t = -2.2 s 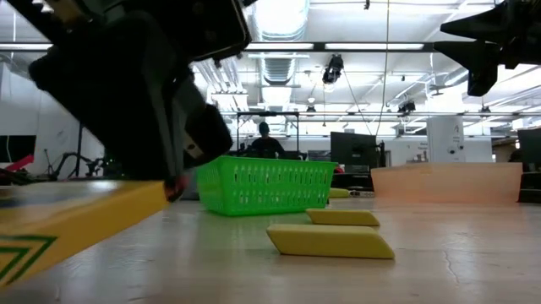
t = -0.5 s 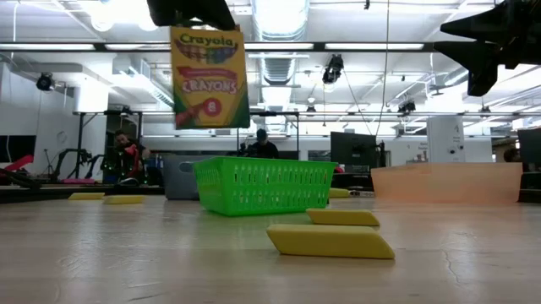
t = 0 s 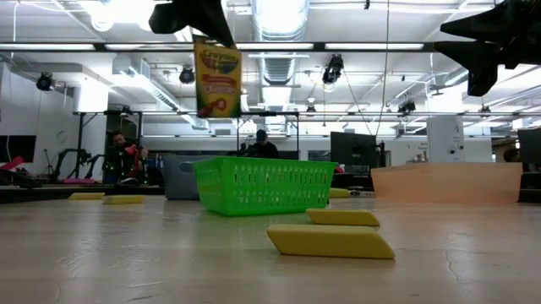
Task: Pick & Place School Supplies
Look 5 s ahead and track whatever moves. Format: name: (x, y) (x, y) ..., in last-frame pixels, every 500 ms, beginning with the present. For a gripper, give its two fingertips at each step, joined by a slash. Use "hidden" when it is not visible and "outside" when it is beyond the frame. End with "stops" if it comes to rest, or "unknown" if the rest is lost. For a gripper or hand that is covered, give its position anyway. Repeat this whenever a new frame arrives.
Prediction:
yellow and green Crayola crayon box: (218, 80) (192, 93) (206, 115) (211, 136) (214, 155) (212, 163) (207, 168) hidden hidden hidden hidden
robot's left gripper: (221, 41)/(221, 41) (199, 64)/(199, 64) (216, 87)/(216, 87) (225, 115)/(225, 115) (228, 137)/(228, 137) (223, 147)/(223, 147) (221, 150)/(221, 150) (220, 164)/(220, 164) (217, 166)/(217, 166) (210, 175)/(211, 175) (218, 158)/(221, 157)

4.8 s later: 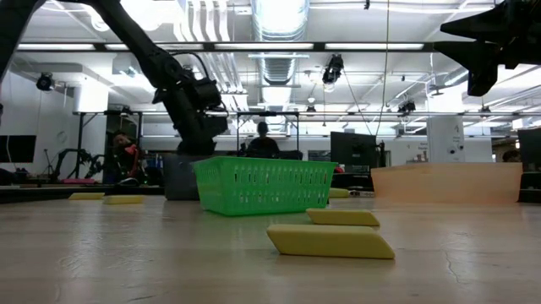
robot's left gripper: (215, 169)/(216, 169) (228, 130)/(233, 123) (228, 115)/(239, 100) (210, 42)/(209, 23) (167, 22)/(157, 1) (149, 3)/outside stops
robot's right gripper: (441, 29)/(434, 45) (441, 29)/(434, 45) (441, 29)/(434, 45) (441, 29)/(434, 45) (441, 29)/(434, 45) (441, 29)/(434, 45) (441, 29)/(434, 45) (440, 29)/(434, 44) (439, 8)/(434, 23) outside/(426, 7) outside/(390, 16)

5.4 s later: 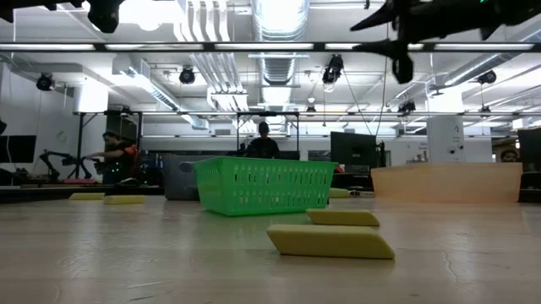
robot's right gripper: (348, 33)/(349, 49) (318, 94)/(324, 110) (312, 125)/(325, 149) (306, 148)/(321, 171) (301, 124)/(327, 145) (286, 100)/(305, 120) (291, 111)/(316, 133) (298, 119)/(332, 143) (301, 123)/(337, 145) (304, 145)/(343, 162) (287, 165)/(330, 172)

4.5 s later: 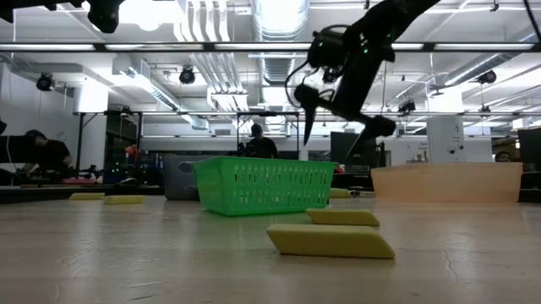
robot's right gripper: (304, 145)/(343, 162) (287, 165)/(330, 172) (287, 174)/(331, 178) (292, 180)/(336, 182) (284, 181)/(327, 186) (287, 186)/(331, 191) (287, 192)/(330, 197) (287, 194)/(330, 199) (291, 197)/(335, 201) (302, 200)/(347, 201) (304, 199)/(348, 199)

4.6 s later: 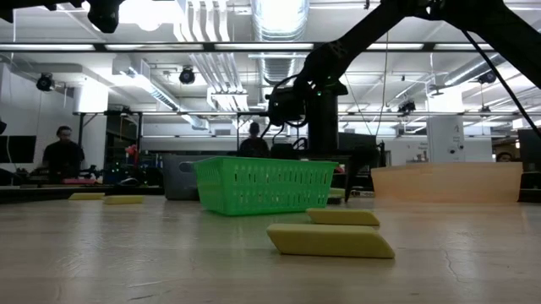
yellow and green Crayola crayon box: (323, 201) (323, 201) (324, 201) (324, 201) (322, 199) (316, 192) (295, 163) (274, 134) (266, 121) (263, 118) (252, 112)
robot's right gripper: (303, 200)/(348, 200) (303, 198)/(348, 198) (302, 198)/(346, 198) (304, 197)/(342, 198) (305, 196)/(340, 197) (299, 191)/(335, 193) (272, 160)/(305, 168) (253, 119)/(282, 133) (248, 103)/(271, 117) (248, 101)/(268, 116) (236, 93)/(256, 109)

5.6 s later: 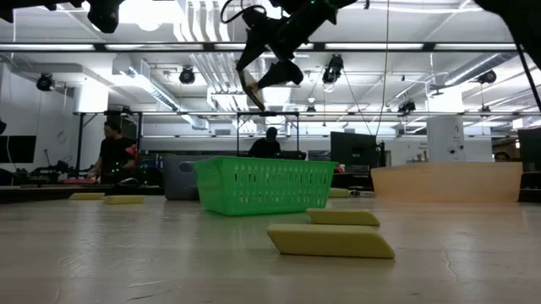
yellow and green Crayola crayon box: (251, 89) (260, 49) (261, 31) (263, 12) (263, 8) stops
robot's left gripper: (149, 3)/outside (149, 3)/outside (149, 3)/outside (149, 3)/outside (149, 3)/outside outside (191, 53)/(194, 27) (219, 44)/(218, 20) (236, 45)/(234, 25) (247, 38)/(242, 19) (249, 27)/(242, 8)
robot's right gripper: (239, 65)/(256, 85) (258, 20)/(264, 47) outside/(270, 24) outside/(271, 11) outside/(267, 17) stops

